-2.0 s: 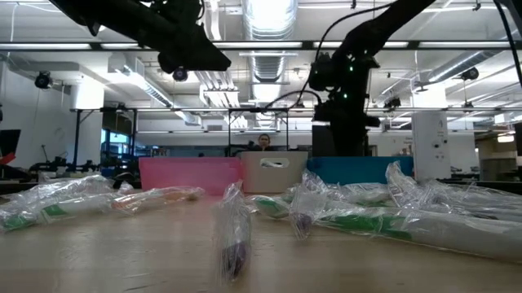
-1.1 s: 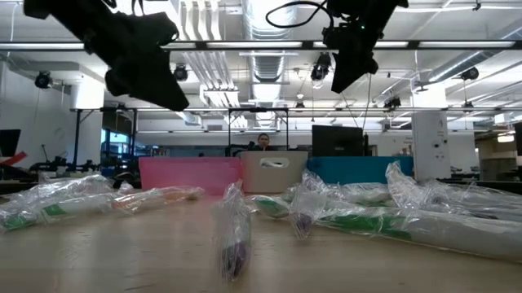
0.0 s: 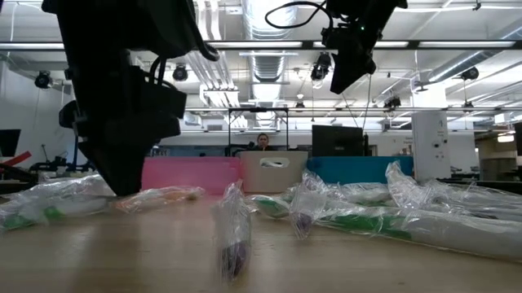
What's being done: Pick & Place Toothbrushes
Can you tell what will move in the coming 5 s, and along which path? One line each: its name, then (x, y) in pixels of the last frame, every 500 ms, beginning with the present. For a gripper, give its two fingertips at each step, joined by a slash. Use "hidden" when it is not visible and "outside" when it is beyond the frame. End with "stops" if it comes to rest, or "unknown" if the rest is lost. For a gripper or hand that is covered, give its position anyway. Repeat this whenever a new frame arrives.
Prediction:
wrapped green toothbrush: (69, 208) (98, 203) (168, 181) (217, 140) (266, 183) (269, 188) (270, 189) (270, 191) (270, 178) (275, 121) (290, 89)
wrapped green toothbrush: (29, 213) (27, 208) (26, 200) (34, 198) stops
wrapped pale toothbrush: (45, 192) (39, 191) (32, 189) stops
robot's left gripper: (123, 195)/(132, 200) (126, 204)/(131, 207) (162, 173)/(162, 173) (209, 100)/(209, 100) (222, 115)/(223, 115) (252, 141)/(256, 144) (258, 182)/(262, 187) (256, 193)/(259, 198) (251, 189)/(252, 190) (273, 108)/(274, 108) (290, 84)/(291, 83)
robot's right gripper: (333, 91)/(337, 93) (333, 91)/(337, 93) (334, 92)/(336, 93) (335, 93)/(336, 94) (342, 106)/(344, 106) (341, 106)/(343, 107) (341, 105)/(344, 107) (341, 106)/(343, 107) (343, 108)/(344, 108) (347, 110)/(348, 110) (358, 103)/(360, 102)

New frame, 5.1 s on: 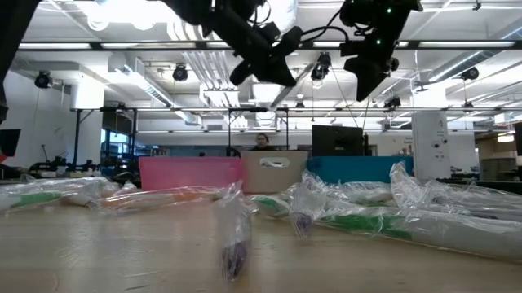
wrapped green toothbrush: (292, 85) (285, 94) (268, 117) (266, 136) (268, 142) hidden hidden hidden hidden hidden hidden
robot's left gripper: (291, 84)/(292, 83) (275, 88)/(275, 87) (261, 109)/(262, 108) (264, 132)/(264, 131) (263, 139)/(266, 135) (258, 148)/(265, 141) (270, 116)/(278, 109) (253, 80)/(258, 73) (212, 70)/(217, 70) (207, 78)/(212, 78) (200, 93)/(204, 94)
robot's right gripper: (359, 101)/(362, 100) (363, 87)/(365, 87) (361, 92)/(362, 91) (360, 92)/(363, 91) (363, 100)/(367, 99) (365, 102)/(368, 101) (366, 102)/(367, 102) (364, 104)/(366, 104) (404, 105)/(404, 105) (469, 96)/(470, 97) (487, 124)/(490, 131)

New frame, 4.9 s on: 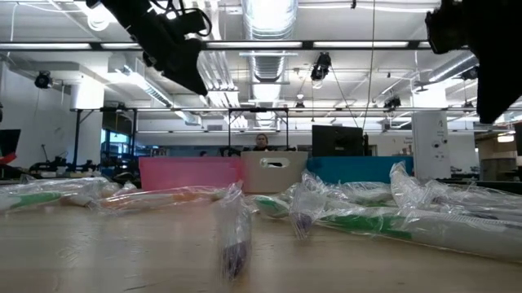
wrapped white and orange toothbrush: (494, 201) (497, 201) (501, 202) (507, 203) (512, 182) (435, 135) (369, 102) (351, 133) (351, 158) hidden hidden
robot's right gripper: (485, 115)/(488, 123) (497, 156)/(499, 163) outside outside outside (424, 129)/(425, 129) (356, 99)/(356, 99) (342, 132)/(342, 132) (344, 161)/(345, 161) (336, 162)/(342, 164) (326, 125)/(334, 128)

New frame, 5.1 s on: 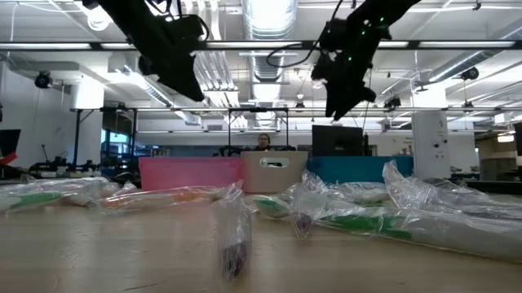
wrapped green toothbrush: (34, 198) (34, 198) (34, 198) (36, 198) (39, 198) (44, 199) (47, 199) stops
wrapped pale toothbrush: (29, 188) (29, 188) (29, 188) (29, 188) (28, 189) (28, 190) (29, 190) (29, 190) (29, 185) (41, 172) (102, 131)
robot's left gripper: (197, 99)/(201, 99) (133, 103)/(139, 102) (55, 128)/(62, 127) (15, 153)/(27, 153) outside/(10, 190) outside/(21, 193) (8, 190)/(32, 186) (0, 203)/(24, 202) (5, 202)/(14, 202) (34, 172)/(35, 172) (128, 69)/(129, 68)
robot's right gripper: (327, 116)/(334, 120) (338, 97)/(342, 100) stops

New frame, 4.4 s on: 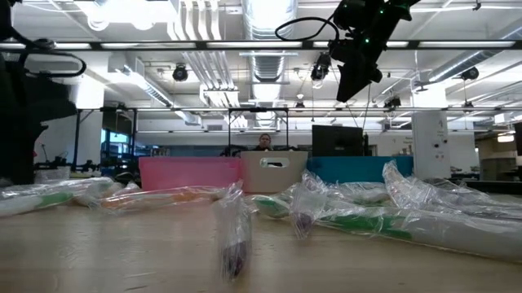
wrapped pale toothbrush: (29, 181) (89, 140) (150, 99) (188, 88) (191, 123) (194, 157) hidden hidden hidden hidden hidden
robot's left gripper: (24, 185)/(25, 185) (115, 85)/(116, 84) (170, 57)/(171, 56) (201, 93)/(201, 92) (205, 137)/(206, 137) (200, 163)/(202, 163) (198, 162)/(208, 160) (207, 141)/(215, 136) (195, 138)/(203, 133) (190, 145)/(202, 135) (185, 172)/(194, 162)

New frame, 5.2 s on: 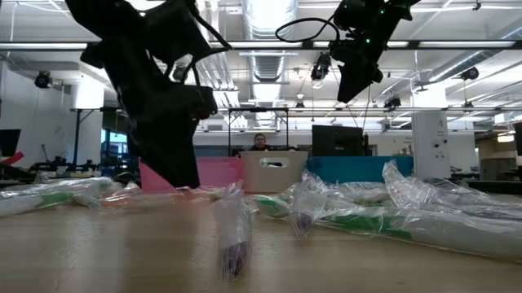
wrapped orange toothbrush: (163, 199) (179, 181) (195, 163) (220, 139) (264, 92) (285, 65) (290, 60) (291, 59) (302, 63) (317, 69) (333, 88)
robot's left gripper: (186, 191)/(196, 186) (190, 208)/(199, 207) (205, 178)/(206, 178) (245, 127)/(246, 127) (284, 69)/(286, 68) (297, 41)/(298, 39) (300, 39)/(301, 37) (301, 39)/(301, 37) (298, 49)/(302, 43) (272, 60)/(283, 55) (250, 65)/(260, 61)
robot's right gripper: (339, 100)/(344, 102) (340, 101)/(344, 102) (346, 104)/(347, 104) (359, 135)/(359, 136) (332, 89)/(331, 94) (315, 72)/(312, 80) (286, 75)/(284, 86) (273, 79)/(273, 83) (277, 89)/(277, 90) (313, 95)/(314, 96) (335, 105)/(336, 105)

